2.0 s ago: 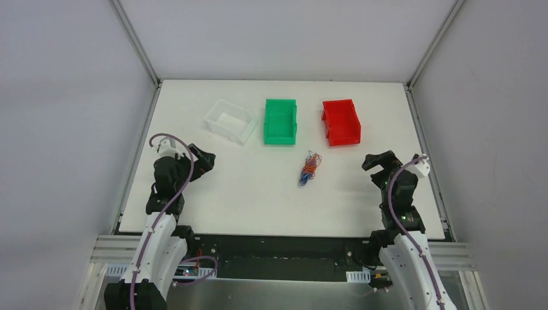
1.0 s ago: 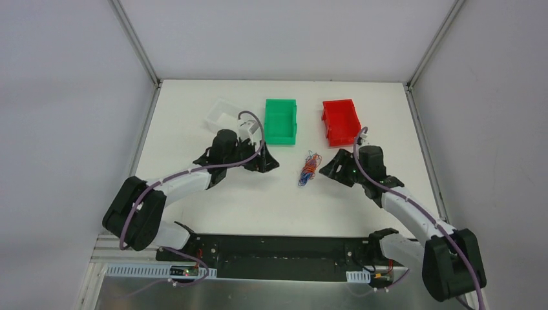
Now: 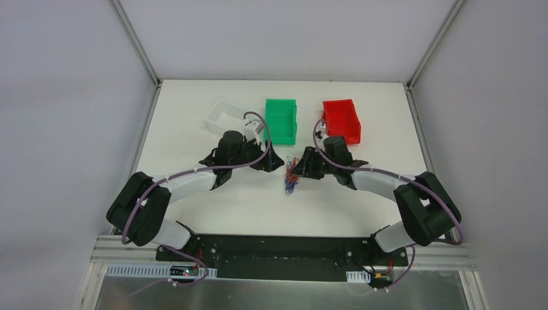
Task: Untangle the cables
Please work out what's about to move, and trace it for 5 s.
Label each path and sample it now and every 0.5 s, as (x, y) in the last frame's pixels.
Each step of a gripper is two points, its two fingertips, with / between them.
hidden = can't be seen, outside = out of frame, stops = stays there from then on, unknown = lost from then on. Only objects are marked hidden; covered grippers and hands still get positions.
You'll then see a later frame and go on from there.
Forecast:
orange cable: (292, 173) (292, 173) (292, 173) (292, 173) (294, 173) (295, 176) (294, 172) (291, 170) (291, 170) (287, 168) (271, 169)
blue, red and purple cable bundle: (292, 176) (292, 176) (292, 176) (292, 176) (294, 177) (295, 179) (294, 176) (291, 173) (291, 173) (287, 171) (272, 173)
robot's left gripper: (271, 157)/(284, 161) (258, 153)/(276, 155) (274, 157)/(287, 160) (286, 166)/(296, 168) (293, 170)/(293, 170) (293, 171)/(293, 171) (292, 168)/(292, 168) (289, 165)/(289, 165) (289, 165)/(289, 165) (285, 163)/(285, 163) (263, 164)/(263, 164)
robot's right gripper: (291, 172)/(297, 173) (301, 159)/(319, 163) (308, 160)/(323, 166) (304, 167)/(315, 170) (303, 168)/(312, 171) (301, 165)/(310, 168) (295, 175)/(302, 176) (292, 178)/(299, 179) (295, 183)/(299, 183) (303, 180)/(303, 180) (345, 167)/(345, 167)

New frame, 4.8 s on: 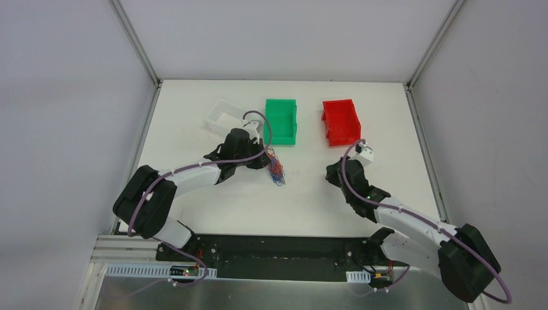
orange cable: (275, 165) (266, 175) (267, 179) (273, 179) (276, 174) (270, 170) (264, 167) (259, 169) (254, 170) (260, 167) (268, 168)
blue, red and purple cable bundle: (276, 169) (267, 179) (268, 184) (275, 183) (286, 176) (295, 174) (297, 172) (288, 173) (279, 174) (295, 168) (309, 163)
robot's left gripper: (271, 160)/(271, 160) (258, 172)/(258, 172) (269, 176)/(269, 176) (271, 176)/(271, 176) (258, 173)/(258, 173) (237, 166)/(237, 166) (216, 162)/(216, 162) (231, 167)/(231, 167) (231, 166)/(231, 166) stops
robot's right gripper: (328, 167)/(328, 167) (342, 168)/(342, 168) (288, 183)/(302, 182) (275, 191)/(277, 190) (310, 170)/(310, 170) (328, 167)/(328, 167) (345, 165)/(345, 165) (303, 175)/(320, 176) (272, 175)/(291, 170) (289, 175)/(306, 173) (333, 169)/(346, 175)

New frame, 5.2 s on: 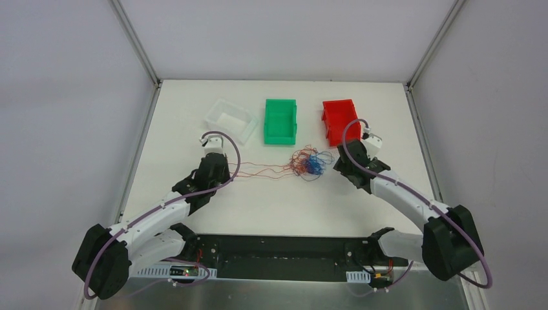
orange cable: (271, 170) (270, 168) (270, 168) (270, 167) (270, 165) (274, 162) (263, 167) (252, 171) (248, 172) (246, 174) (243, 162)
blue, red and purple cable bundle: (312, 163) (302, 164) (301, 164) (301, 164) (304, 163) (323, 157) (325, 163) (322, 166) (320, 166) (321, 167) (333, 163)
robot's left gripper: (226, 166)/(226, 166) (219, 166)/(236, 166) (220, 166)/(238, 167) (224, 159)/(242, 159) (241, 157)/(241, 157) (210, 151)/(210, 151) (182, 158)/(182, 158) (194, 153)/(194, 153) (205, 148)/(205, 148) (200, 152)/(200, 152) (161, 154)/(161, 154)
robot's right gripper: (342, 165)/(354, 171) (314, 162)/(332, 165) (293, 171)/(311, 169) (300, 167)/(308, 167) (305, 165)/(305, 165) (350, 160)/(350, 160) (367, 164)/(367, 164) (332, 155)/(346, 164) (294, 163)/(312, 163) (302, 172)/(311, 171) (336, 159)/(336, 159)

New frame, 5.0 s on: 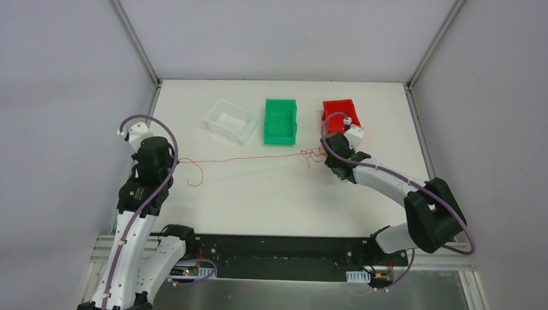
orange cable: (243, 162) (257, 170) (276, 178) (283, 176) (287, 172) (289, 171) (289, 171) (284, 170) (279, 168) (275, 171) (274, 171)
blue, red and purple cable bundle: (333, 163) (339, 161) (338, 162) (335, 161) (334, 160) (334, 159) (334, 159) (327, 163) (319, 169) stops
robot's left gripper: (162, 154)/(162, 154) (161, 157)/(161, 157) (183, 159)/(209, 152) (224, 155)/(248, 156) (254, 147)/(272, 157) (291, 157)/(307, 169) (300, 158)/(316, 164) (307, 166)/(307, 166) (280, 168)/(280, 168) (281, 167)/(281, 167) (276, 170)/(276, 170)
robot's right gripper: (335, 159)/(335, 159) (342, 162)/(342, 162) (333, 161)/(333, 161) (331, 156)/(331, 156) (332, 145)/(332, 145) (332, 145)/(332, 145) (331, 145)/(331, 145) (338, 145)/(338, 145) (323, 157)/(340, 164) (287, 173)/(301, 166) (283, 163)/(297, 156)

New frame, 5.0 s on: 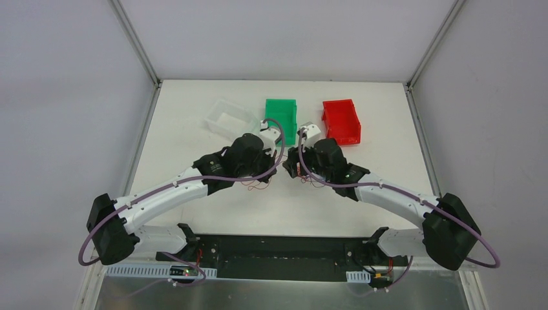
orange cable: (274, 171) (273, 171) (271, 170) (269, 168) (267, 165) (262, 164) (260, 164) (253, 158) (247, 157) (230, 143) (223, 147)
robot's left gripper: (276, 170)/(276, 170) (273, 168)/(273, 168) (272, 168)/(272, 168) (258, 164)/(258, 164) (241, 156)/(241, 156) (233, 150)/(233, 150) (245, 147)/(245, 147) (253, 137)/(253, 137) (249, 125)/(249, 125) (211, 90)/(211, 90) (224, 99)/(224, 99)
robot's right gripper: (283, 163)/(297, 156) (286, 162)/(294, 158) (291, 159)/(292, 159) (336, 149)/(336, 149) (362, 157)/(362, 157) (368, 160)/(368, 160) (332, 150)/(344, 155) (275, 149)/(286, 143) (275, 148)/(279, 147) (319, 162)/(322, 163) (324, 158)/(338, 163)

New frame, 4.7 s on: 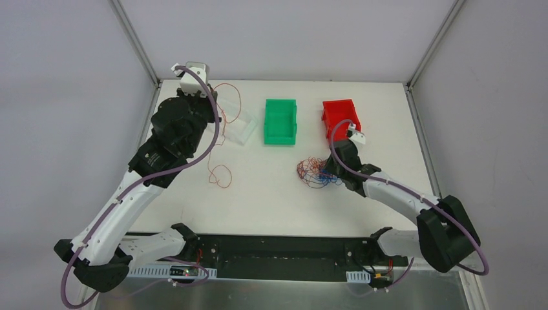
orange cable: (223, 137) (223, 154) (223, 171) (222, 186) (220, 192) (220, 193) (220, 193) (220, 193) (221, 192) stops
robot's left gripper: (216, 91)/(216, 91) (222, 116)/(222, 116) (208, 157)/(208, 157) (211, 179)/(211, 179) (198, 188)/(224, 183) (196, 195)/(220, 184) (206, 204)/(229, 193) (212, 192)/(236, 185) (192, 196)/(215, 183) (204, 200)/(223, 186) (218, 191)/(240, 182)
robot's right gripper: (327, 162)/(331, 163) (324, 156)/(339, 161) (319, 154)/(334, 158) stops

